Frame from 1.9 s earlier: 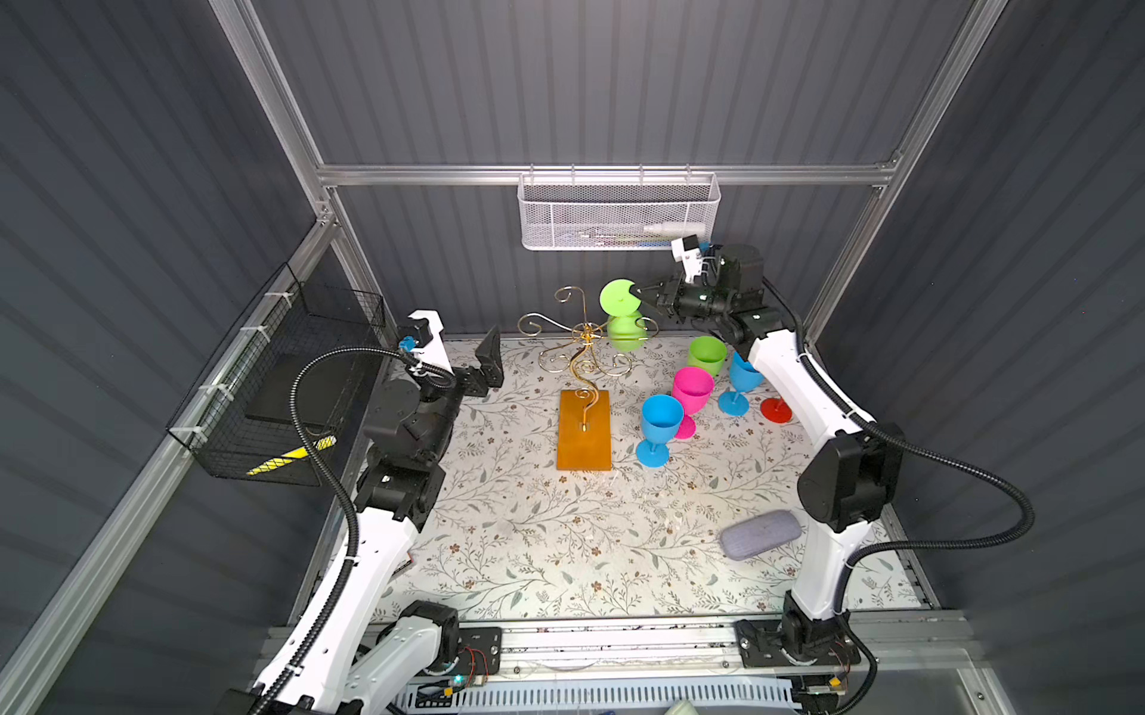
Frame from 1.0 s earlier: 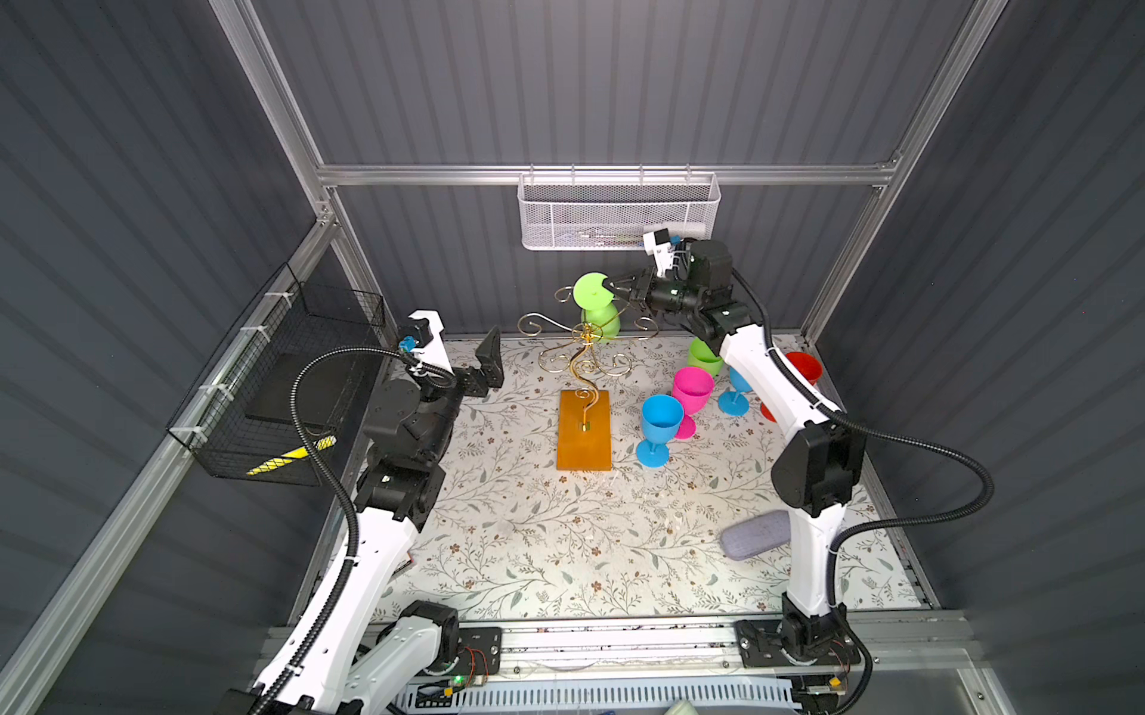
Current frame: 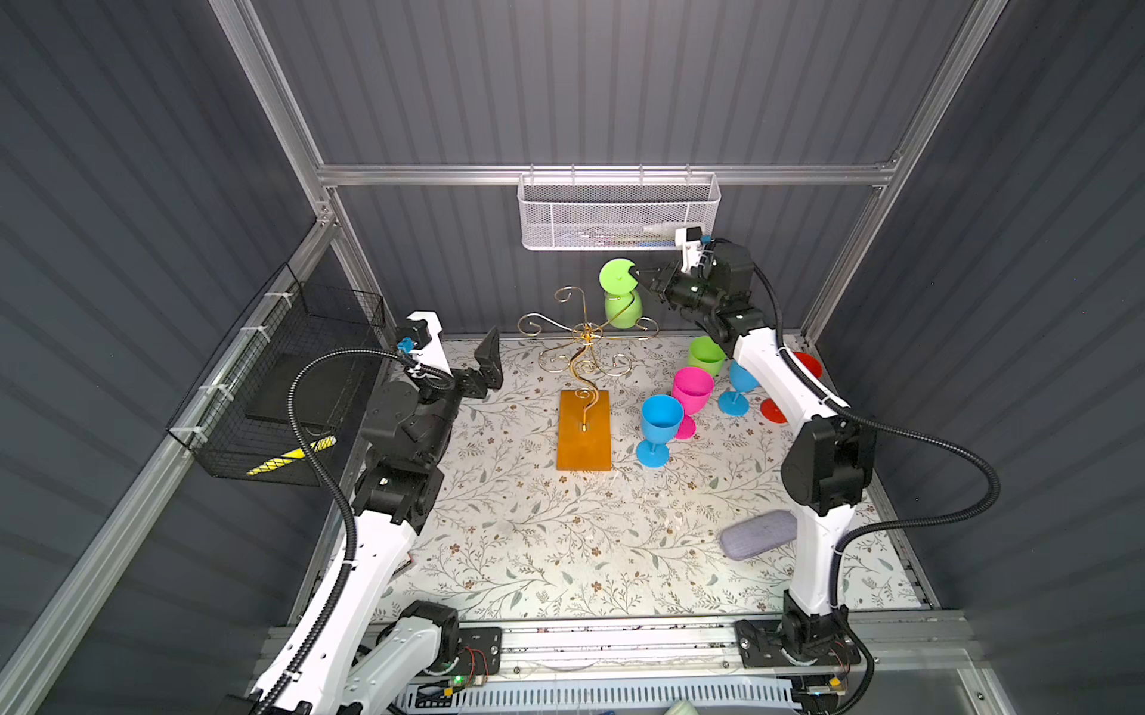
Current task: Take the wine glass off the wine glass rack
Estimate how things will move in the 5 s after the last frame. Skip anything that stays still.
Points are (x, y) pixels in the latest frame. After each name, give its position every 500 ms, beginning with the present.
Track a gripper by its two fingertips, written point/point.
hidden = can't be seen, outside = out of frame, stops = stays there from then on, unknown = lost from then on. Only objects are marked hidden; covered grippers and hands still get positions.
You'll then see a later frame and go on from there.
green plastic wine glass: (621, 295) (646, 292) (666, 290) (675, 281) (643, 286) (621, 294) (618, 293) stops
robot's left gripper: (443, 328)/(496, 331) (445, 328)/(497, 330) (489, 304)/(524, 309) (560, 289)/(573, 302) (594, 293)/(595, 310) (607, 303)/(606, 315) (608, 311)/(608, 312) (597, 305)/(597, 305) stops
robot's right gripper: (628, 270)/(629, 271) (654, 269)/(654, 270) (691, 263)/(692, 263) (683, 273)/(684, 272) (645, 285)/(647, 284) (619, 295)/(621, 294) (621, 295)/(622, 293) (666, 329)/(699, 294) (639, 341)/(673, 288) (613, 329)/(644, 276) (601, 316)/(631, 264)

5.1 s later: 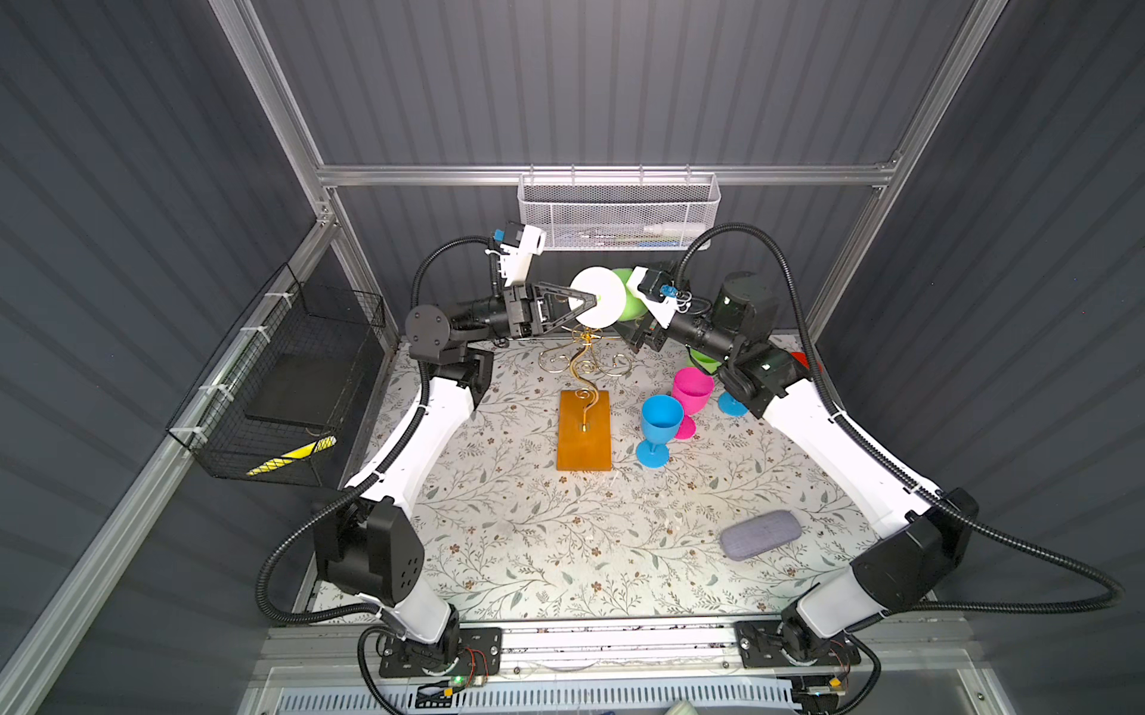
green plastic wine glass: (612, 297) (617, 296) (640, 305) (661, 332) (646, 361) (638, 366) (632, 366) (627, 353) (619, 349) (619, 349) (628, 344)
robot's left gripper: (595, 300)/(594, 300) (596, 299)/(591, 298) (586, 290)/(589, 299) (583, 312)/(603, 338) (582, 307)/(602, 336) (589, 312)/(606, 338) (595, 325)/(598, 329) (578, 327)/(580, 329) (564, 334)/(565, 335) stops
robot's right gripper: (600, 316)/(629, 266) (600, 316)/(624, 273) (628, 331)/(656, 293) (649, 367)/(677, 337) (634, 392)/(660, 367) (620, 400)/(646, 376) (617, 399)/(643, 377) (625, 397)/(659, 367) (673, 381)/(700, 358) (660, 353)/(676, 346) (654, 344)/(656, 343)

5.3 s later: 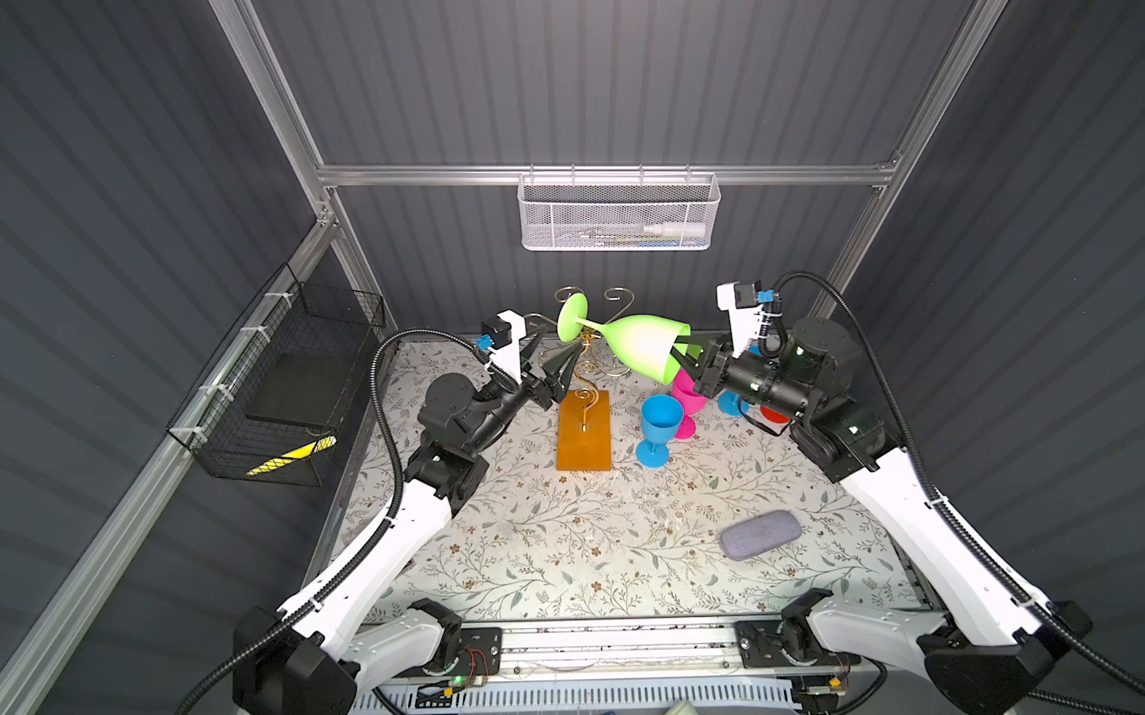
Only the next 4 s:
green plastic wine glass: (635, 341) (658, 347) (623, 442) (630, 478) stops
robot's left gripper: (547, 326)/(578, 344) (460, 344)/(517, 349) (421, 366)/(473, 355) (415, 374)/(467, 361) (411, 375)/(464, 362) (409, 376)/(463, 362) (418, 390)/(471, 379) (430, 433)/(478, 425) (433, 451)/(478, 444)
robot's right gripper: (664, 340)/(666, 339) (696, 346)/(698, 345) (653, 427)/(655, 426) (654, 464)/(656, 463) (645, 472)/(648, 469) (635, 458)/(657, 442) (703, 428)/(744, 415) (736, 435)/(784, 437) (743, 434)/(788, 438)

